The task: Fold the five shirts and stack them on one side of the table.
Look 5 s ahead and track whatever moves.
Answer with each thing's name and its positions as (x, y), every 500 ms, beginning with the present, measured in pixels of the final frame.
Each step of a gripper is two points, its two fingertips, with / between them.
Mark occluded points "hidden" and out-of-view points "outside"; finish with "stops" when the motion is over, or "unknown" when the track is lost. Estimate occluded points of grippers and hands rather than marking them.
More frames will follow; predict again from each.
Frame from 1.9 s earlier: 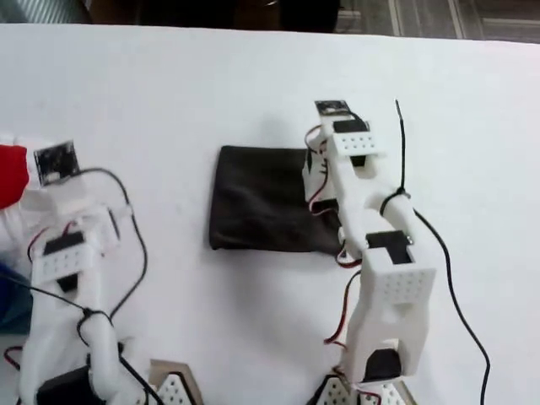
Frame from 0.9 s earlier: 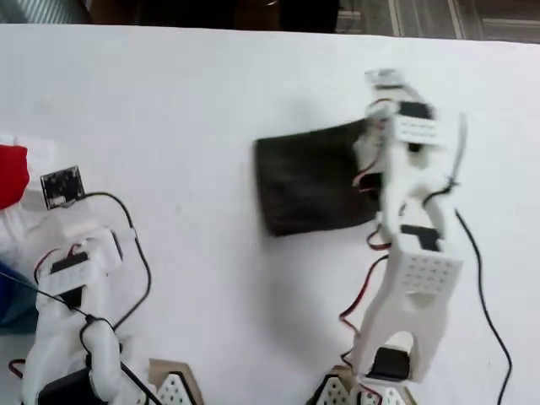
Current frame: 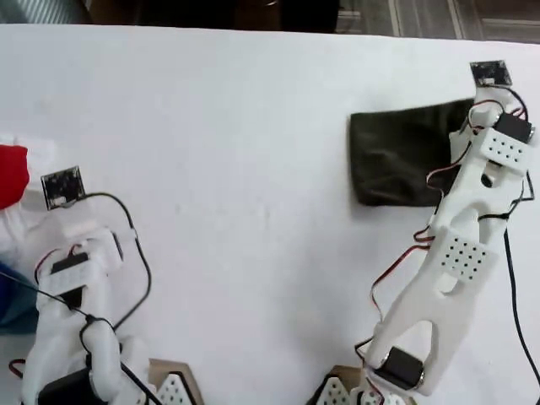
dark green folded shirt: (418, 155) (424, 156) (431, 158) (437, 159) stops
red shirt: (7, 175) (7, 175) (7, 175) (7, 175) (7, 175) (7, 175) (7, 176) (8, 177) (26, 147) (48, 109) (113, 103)
left gripper: (105, 265)/(121, 260) (102, 263)/(118, 258) (99, 261)/(115, 256) (96, 259)/(112, 254) outside outside outside outside outside (19, 61)/(24, 59) (65, 83)/(74, 81)
right gripper: (460, 163)/(467, 165) (458, 159)/(467, 162) (455, 156)/(468, 159) (453, 152)/(469, 157) (415, 174)/(430, 175) (376, 196)/(390, 193) (364, 207)/(378, 203) (359, 214)/(373, 210) (345, 218)/(360, 214) (330, 221)/(344, 217) (338, 220)/(353, 216)

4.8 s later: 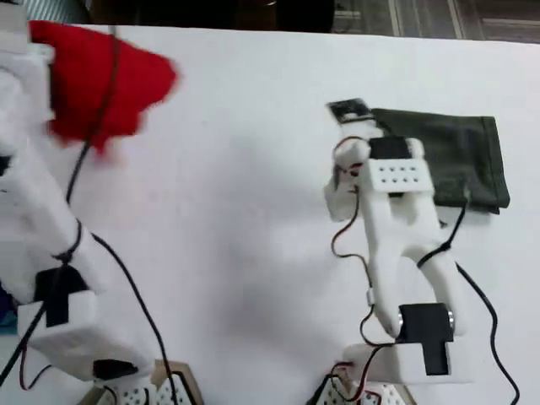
red shirt: (98, 83) (136, 133) (174, 184) (187, 202) (186, 201) (201, 200) (228, 200) (252, 203) stops
left gripper: (44, 66)/(50, 64) (98, 109)/(110, 107) (151, 153)/(170, 149) (117, 179)/(137, 176) (62, 193)/(79, 191) (46, 200)/(63, 198) (47, 202)/(64, 199) (97, 191)/(115, 191) (152, 177)/(169, 178) (157, 171)/(167, 171) (158, 158)/(163, 158)
right gripper: (335, 220)/(349, 216) (343, 220)/(358, 216) (352, 220)/(366, 216) (297, 235)/(311, 228) (245, 253)/(258, 245) (269, 240)/(279, 234) (331, 208)/(337, 205) (364, 203)/(370, 202) stops

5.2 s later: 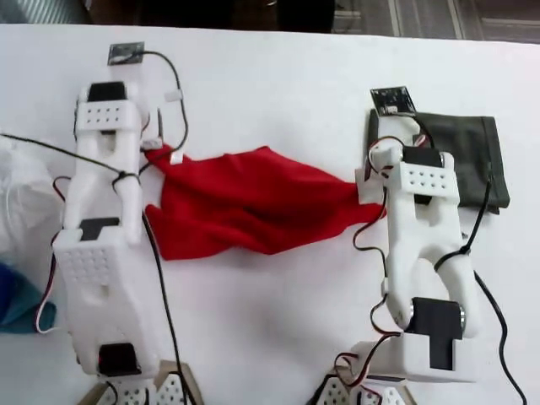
red shirt: (254, 202) (253, 203) (253, 204) (252, 205) (252, 205) (252, 205) (253, 207) (248, 207) (235, 208) (236, 224) (236, 234)
left gripper: (155, 149)/(160, 149) (149, 166)/(155, 166) (152, 173)/(170, 175) (143, 186)/(163, 186) (143, 186)/(161, 186) (139, 187)/(156, 191) (152, 178)/(160, 179) (146, 166)/(152, 166) (116, 171)/(122, 172) (97, 248)/(103, 250) (98, 252)/(105, 253)
right gripper: (367, 202)/(373, 200) (367, 202)/(373, 200) (367, 202)/(373, 200) (367, 202)/(373, 200) (367, 202)/(373, 200) (367, 202)/(373, 200) (367, 202)/(373, 200) (361, 209)/(367, 207) (334, 206)/(343, 204) (275, 179)/(291, 175) (255, 230)/(270, 224)

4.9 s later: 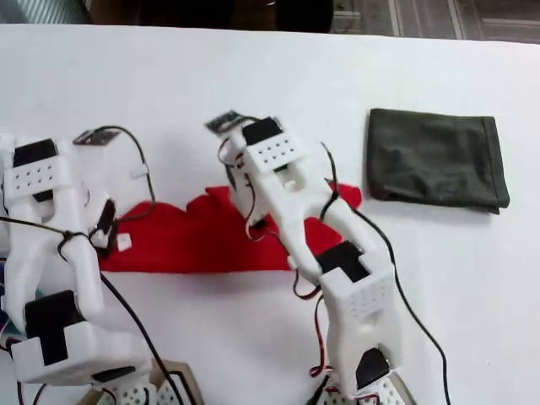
red shirt: (236, 233) (235, 240) (239, 233) (238, 235) (237, 233) (236, 226) (229, 236) (218, 244) (224, 231) (231, 219) (238, 207)
left gripper: (99, 254)/(105, 256) (97, 242)/(104, 244) (97, 239)/(104, 240) (100, 255)/(107, 256) (101, 252)/(108, 254) (90, 238)/(97, 240) (87, 281)/(94, 283) (77, 289)/(84, 290) (78, 273)/(85, 275) (80, 258)/(87, 259) (82, 242)/(89, 244)
right gripper: (251, 225)/(267, 219) (271, 248)/(279, 244) (286, 199)/(303, 192) (246, 202)/(261, 197) (250, 205)/(256, 202) (283, 175)/(290, 172) (296, 226)/(312, 219) (234, 181)/(249, 175) (250, 162)/(262, 156) (266, 142)/(276, 138) (283, 122)/(289, 120)

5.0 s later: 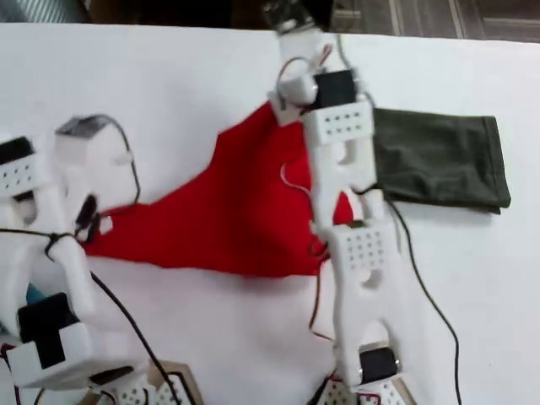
red shirt: (238, 207) (229, 215) (220, 223) (214, 228) (214, 230) (221, 222) stops
left gripper: (82, 242)/(89, 244) (80, 241)/(87, 241) (79, 239)/(85, 239) (79, 238)/(90, 237) (81, 237)/(104, 237) (85, 230)/(104, 235) (82, 217)/(94, 223) (78, 207)/(84, 211) (85, 213)/(91, 216) (87, 217)/(93, 220) (85, 213)/(91, 216)
right gripper: (283, 122)/(289, 120) (275, 137)/(286, 133) (268, 151)/(282, 146) (256, 166)/(271, 162) (238, 184)/(250, 180) (244, 165)/(252, 162) (251, 166)/(258, 163) (276, 169)/(283, 167) stops

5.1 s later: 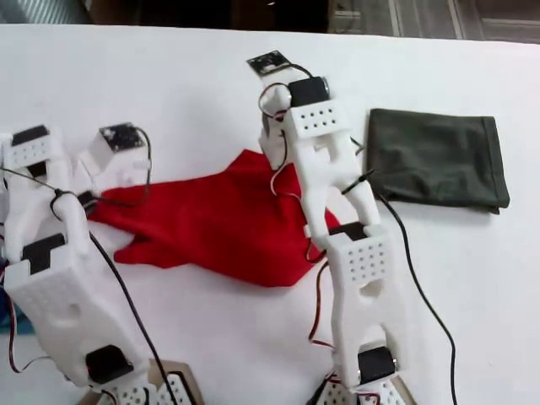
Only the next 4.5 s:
red shirt: (222, 219) (219, 181) (223, 218) (223, 224) (223, 222) (220, 210) (220, 215) (221, 216) (221, 217) (215, 223)
left gripper: (84, 212)/(90, 214) (67, 178)/(73, 181) (79, 227)/(85, 230) (75, 242)/(81, 245) (74, 246)/(80, 248) (74, 246)/(80, 249) (72, 249)/(77, 252) (71, 251)/(77, 253) (70, 252)/(76, 255) (67, 256)/(73, 258)
right gripper: (274, 171)/(281, 169) (283, 116)/(290, 114) (246, 168)/(253, 165) (255, 169)/(266, 165) (250, 171)/(258, 168) (243, 139)/(250, 136) (248, 147)/(256, 143) (250, 150)/(260, 146) (252, 153)/(264, 148) (240, 170)/(254, 163)

